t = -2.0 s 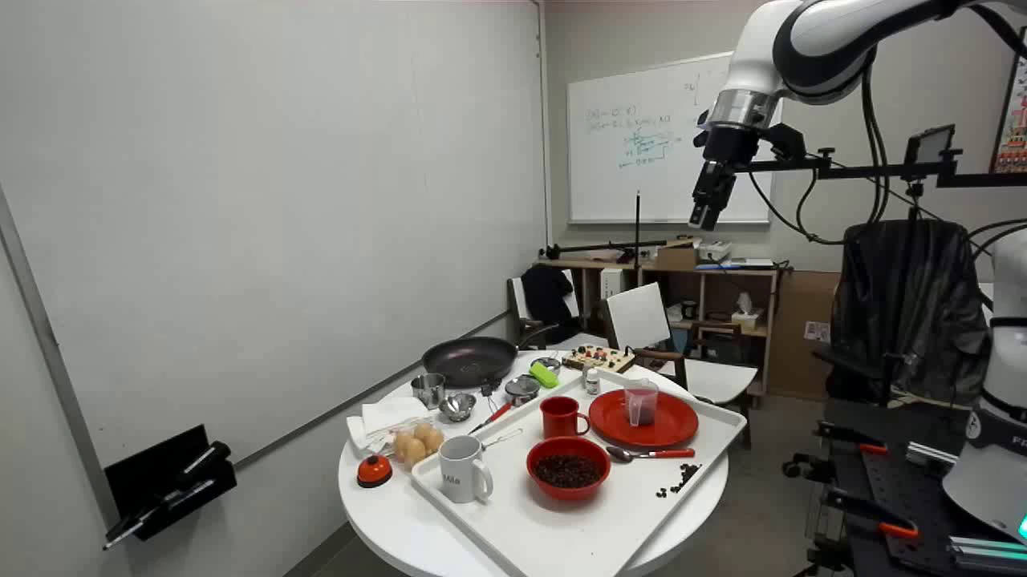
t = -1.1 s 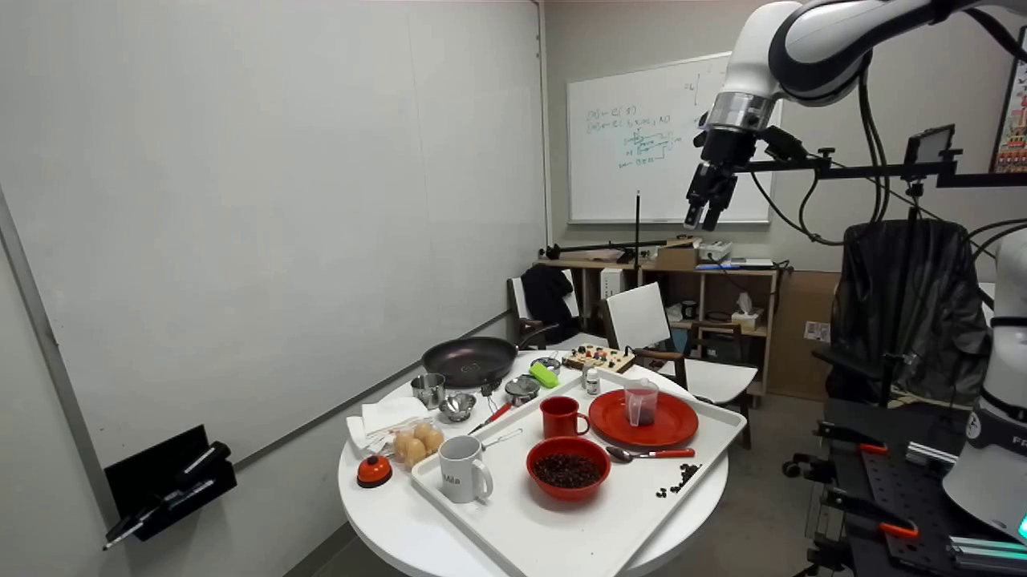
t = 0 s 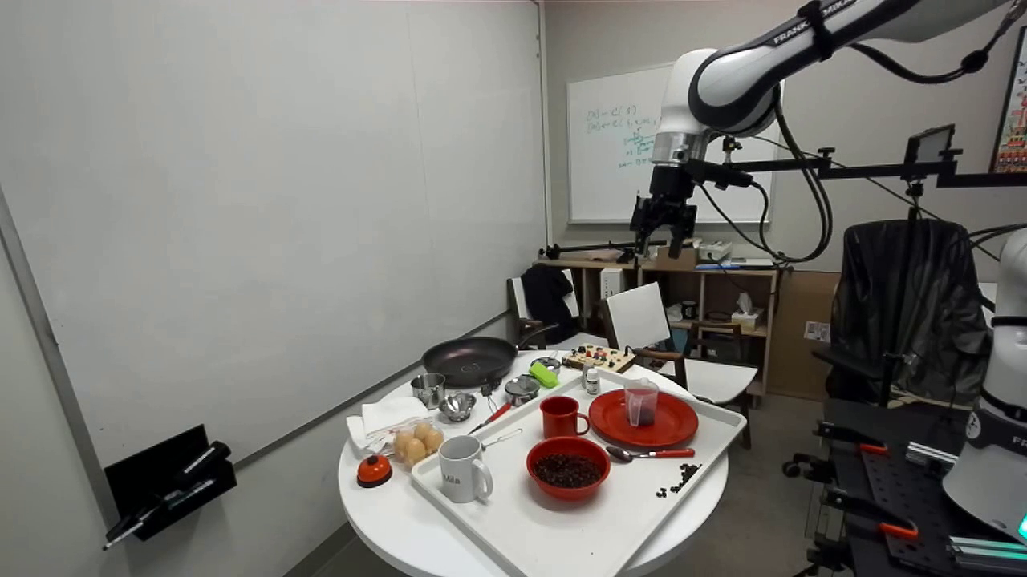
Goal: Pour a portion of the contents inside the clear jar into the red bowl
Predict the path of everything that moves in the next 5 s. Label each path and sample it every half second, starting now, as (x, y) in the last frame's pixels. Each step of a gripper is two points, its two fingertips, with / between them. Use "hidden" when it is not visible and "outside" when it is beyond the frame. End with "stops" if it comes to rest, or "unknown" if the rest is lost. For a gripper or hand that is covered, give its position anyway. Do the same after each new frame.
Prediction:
gripper: (671, 259)/(640, 259) (661, 310)/(624, 319) (663, 314)/(626, 328) (670, 325)/(629, 338) (677, 378)/(639, 392) (674, 382)/(637, 395) (669, 382)/(634, 389) (655, 382)/(620, 384) (650, 385)/(615, 384) (651, 399)/(617, 397) (640, 406)/(623, 404)

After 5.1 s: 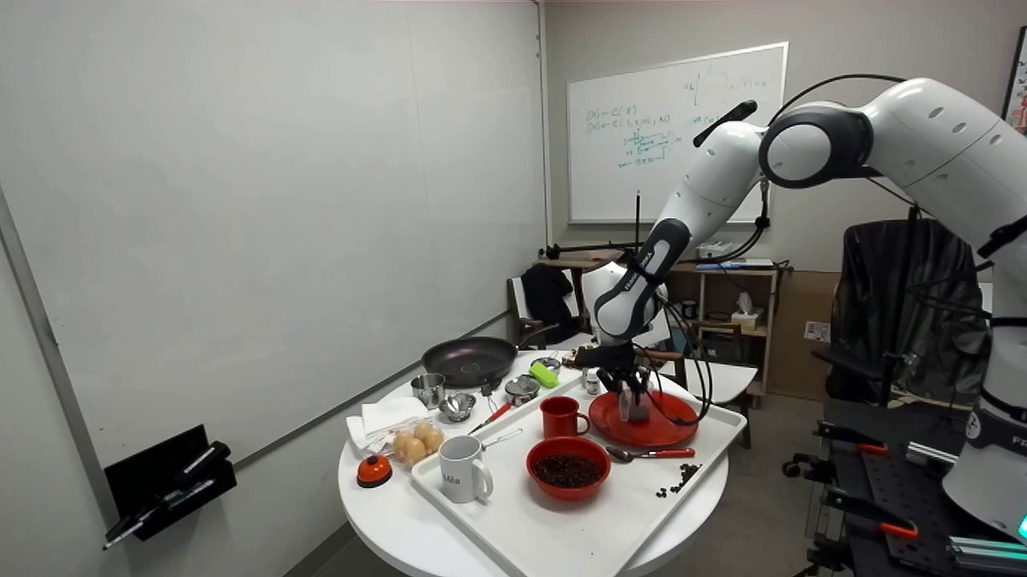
clear plastic measuring jar: (636, 399) (632, 398) (632, 399) (632, 400) (629, 397) (623, 391) (600, 377) (579, 374) (562, 371) (557, 368) (552, 366)
gripper: (637, 406)/(625, 405) (630, 405)/(627, 405) (635, 405)/(621, 404) (639, 402)/(612, 399) (626, 399)/(616, 397) (623, 393)/(613, 392) (603, 380)/(592, 379) (584, 375)/(573, 377) (571, 371)/(560, 375) stops

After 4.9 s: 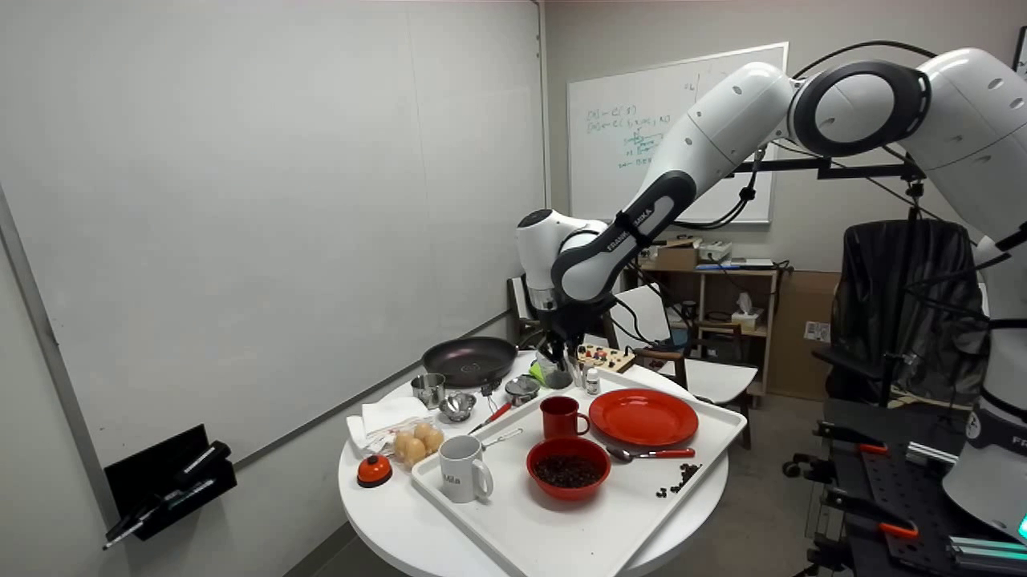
clear plastic measuring jar: (555, 365) (544, 367) (538, 369) (519, 376) (501, 394) (521, 400) (536, 410) (555, 380) (567, 366) (572, 373) (577, 389)
gripper: (572, 363)/(564, 369) (560, 364)/(553, 370) (556, 365)/(550, 371) (541, 370)/(538, 377) (524, 384)/(524, 392) (542, 389)/(542, 396) (556, 399)/(557, 406) (574, 370)/(574, 377) (588, 347)/(589, 354) (593, 365)/(595, 373) (592, 378)/(594, 387)

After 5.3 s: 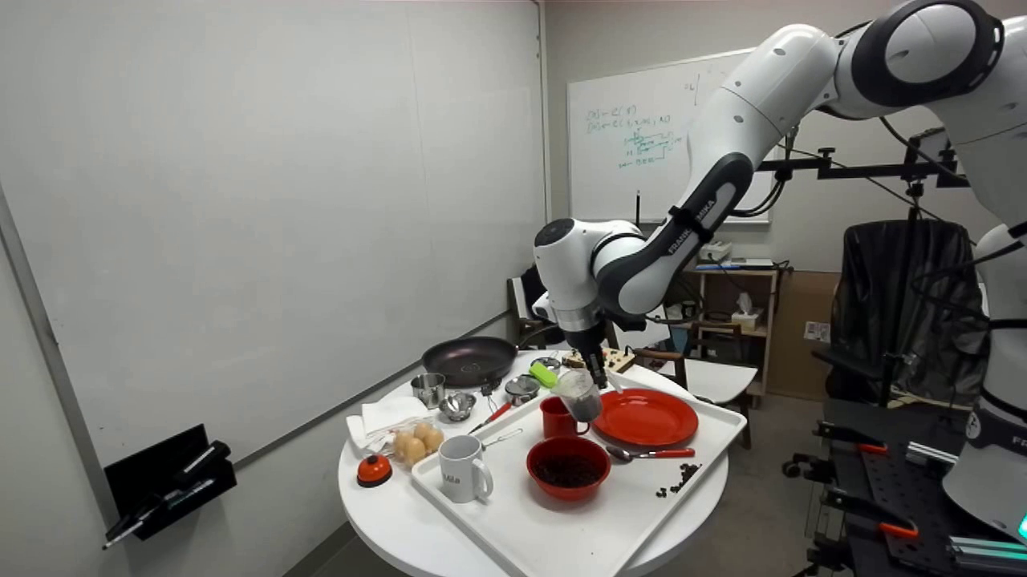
clear plastic measuring jar: (579, 397) (589, 394) (617, 401) (620, 381) (600, 360) (581, 346) (581, 355) (570, 329) (573, 335) (584, 354) (587, 349)
gripper: (598, 377)/(600, 386) (604, 371)/(608, 380) (631, 377)/(636, 386) (628, 360)/(634, 367) (612, 312)/(619, 319) (579, 323)/(588, 330) (580, 331)/(589, 337) (575, 309)/(584, 313) (573, 328)/(582, 330) (582, 335)/(592, 337) (580, 323)/(590, 324)

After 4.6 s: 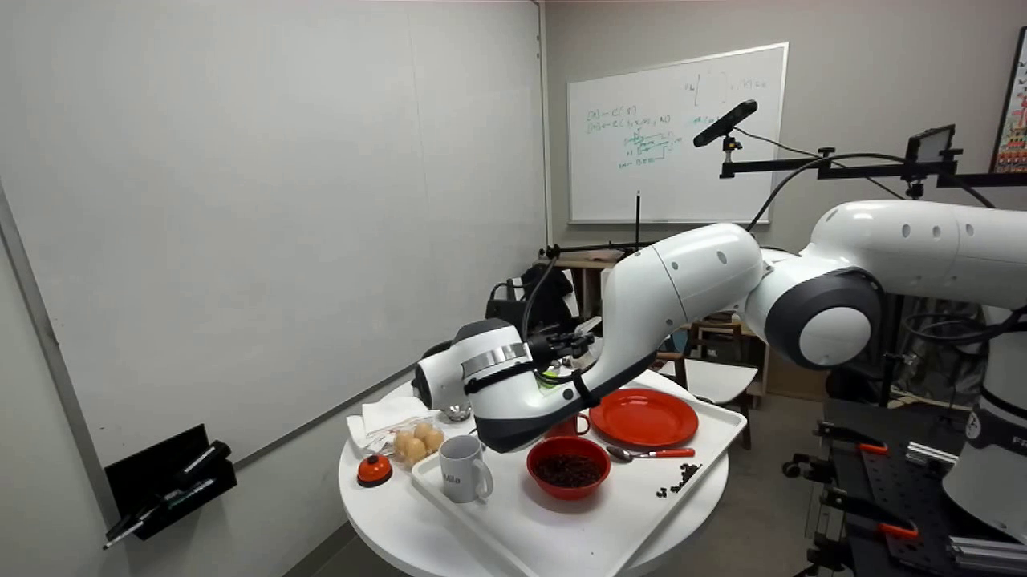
clear plastic measuring jar: (586, 353) (587, 348) (586, 345) (589, 337) (586, 351) (583, 380) (580, 412) (558, 408) (530, 391) (508, 378) (523, 377)
gripper: (583, 333)/(592, 334) (580, 322)/(589, 323) (579, 319)/(588, 319) (575, 311)/(585, 311) (581, 324)/(590, 324) (590, 353)/(599, 354) (583, 384)/(590, 387) (572, 397)/(576, 402) (543, 374)/(543, 381) (528, 357)/(523, 364) (541, 364)/(534, 370)

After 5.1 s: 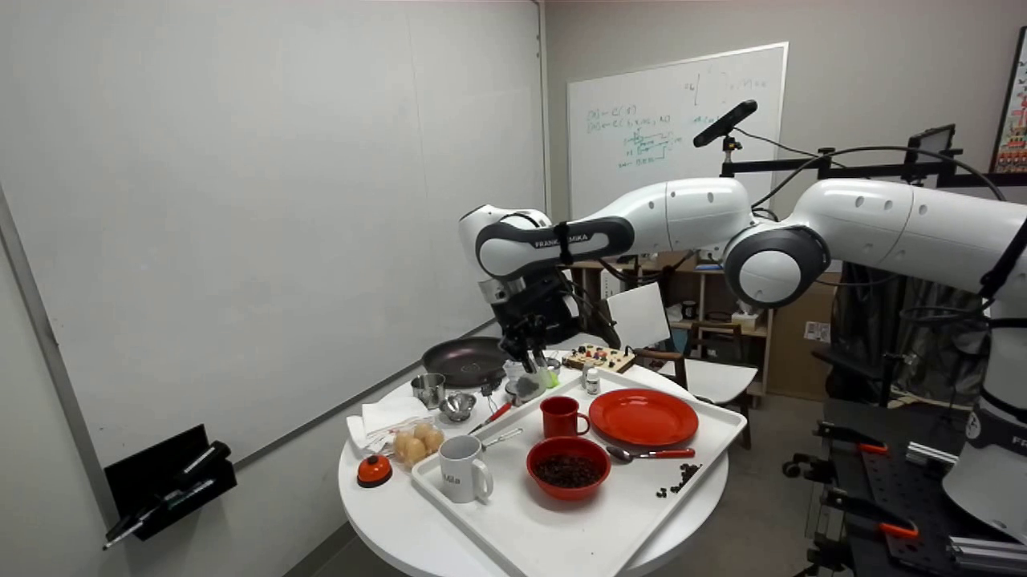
clear plastic measuring jar: (525, 377) (538, 372) (547, 372) (546, 379) (554, 373) (567, 373) (581, 389) (587, 382) (585, 369) (580, 355) (566, 353)
gripper: (542, 365)/(535, 371) (548, 360)/(539, 365) (554, 368)/(543, 371) (550, 376)/(539, 378) (554, 372)/(544, 374) (565, 372)/(555, 373) (574, 384)/(566, 385) (585, 384)/(577, 386) (579, 368)/(571, 369) (580, 351)/(572, 351) (574, 351)/(564, 352)

